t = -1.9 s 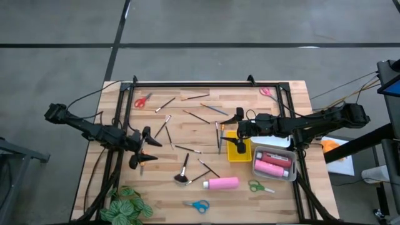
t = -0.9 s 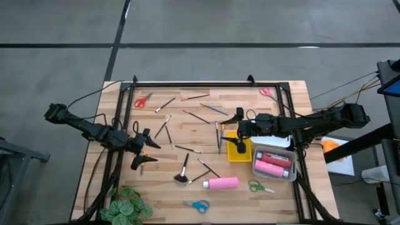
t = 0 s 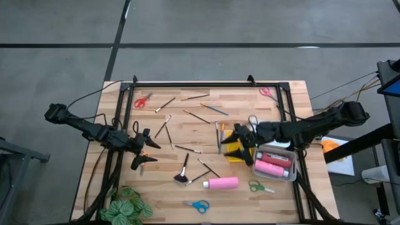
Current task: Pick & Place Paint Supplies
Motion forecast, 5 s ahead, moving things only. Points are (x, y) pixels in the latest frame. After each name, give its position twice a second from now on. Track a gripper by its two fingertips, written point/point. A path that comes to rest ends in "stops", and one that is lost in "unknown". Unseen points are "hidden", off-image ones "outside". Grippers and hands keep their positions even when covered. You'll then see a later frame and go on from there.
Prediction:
pink paint bottle: (221, 183) (221, 183) (221, 183) (221, 183) (221, 183) (221, 183) (227, 176) (255, 166) (272, 161) stops
robot's right gripper: (223, 155)/(221, 144) (223, 178)/(222, 164) (221, 185)/(221, 172) (223, 189)/(223, 176) (224, 190)/(224, 178) (224, 188)/(224, 180) (230, 182)/(231, 174) (261, 170)/(263, 162) (277, 166)/(280, 158) (276, 169)/(279, 161) (276, 170)/(279, 161)

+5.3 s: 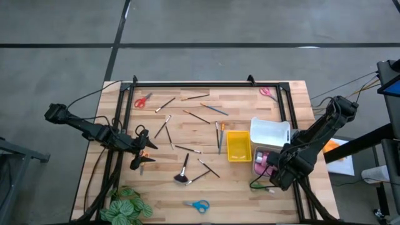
robot's right gripper: (275, 171)/(280, 160) (271, 172)/(276, 161) (255, 165)/(261, 153) (232, 150)/(237, 138) (226, 129)/(230, 119) (219, 123)/(224, 112) (219, 111)/(224, 102) (215, 109)/(220, 101) (216, 113)/(220, 104) (216, 114)/(220, 106) (217, 114)/(219, 110)

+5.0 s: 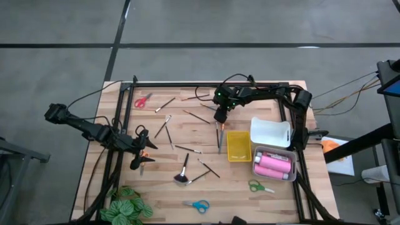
blue paintbrush: (214, 109) (214, 109) (215, 109) (221, 111) (242, 116) (267, 124) (273, 131) (269, 136) (266, 137) stops
robot's right gripper: (217, 114)/(219, 110) (218, 113)/(218, 113) (218, 113)/(218, 113) (220, 112)/(220, 112) (240, 117)/(240, 116) (269, 124)/(269, 123) (277, 131)/(277, 131) (273, 136)/(273, 136) (271, 138)/(273, 135) (270, 138)/(272, 134) (260, 128)/(263, 124)

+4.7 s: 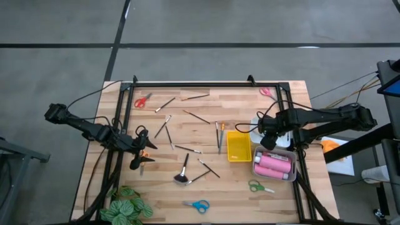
robot's right gripper: (269, 135)/(271, 131) (250, 125)/(253, 121) (235, 126)/(238, 123) (222, 130)/(225, 127) (213, 132)/(216, 130) (214, 130)/(217, 127) (214, 129)/(218, 127) (215, 129)/(215, 129) (214, 129)/(214, 129) (209, 128)/(209, 128) (211, 127)/(212, 127)

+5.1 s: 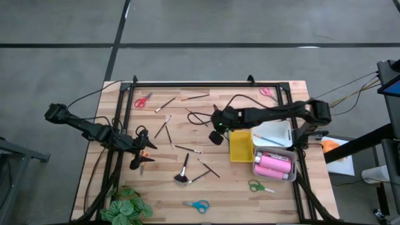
black paintbrush: (221, 133) (239, 129) (257, 127) (271, 126) (274, 127) (273, 128) (268, 130) stops
robot's right gripper: (214, 126)/(215, 126) (229, 119)/(229, 118) (250, 117)/(250, 117) (268, 121)/(268, 120) (273, 125)/(273, 125) (272, 126)/(272, 125) (273, 133)/(273, 133) (275, 135)/(276, 135) (271, 137)/(274, 132) (258, 125)/(262, 120) (236, 104)/(241, 102)

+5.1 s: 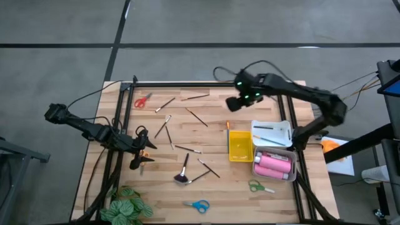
gray-blue paintbrush with orange bristles: (228, 137) (228, 137) (228, 137) (228, 137) (227, 136) (226, 133) (219, 130) (217, 112) (245, 109) (277, 121) (283, 127)
robot's right gripper: (232, 108)/(238, 106) (227, 121)/(233, 119) (225, 126)/(230, 124) (224, 128)/(230, 126) (226, 127)/(226, 127) (222, 125)/(222, 125) (212, 117)/(212, 117) (210, 102)/(211, 102) (235, 102)/(235, 101) (265, 114)/(265, 114) (270, 125)/(270, 125)

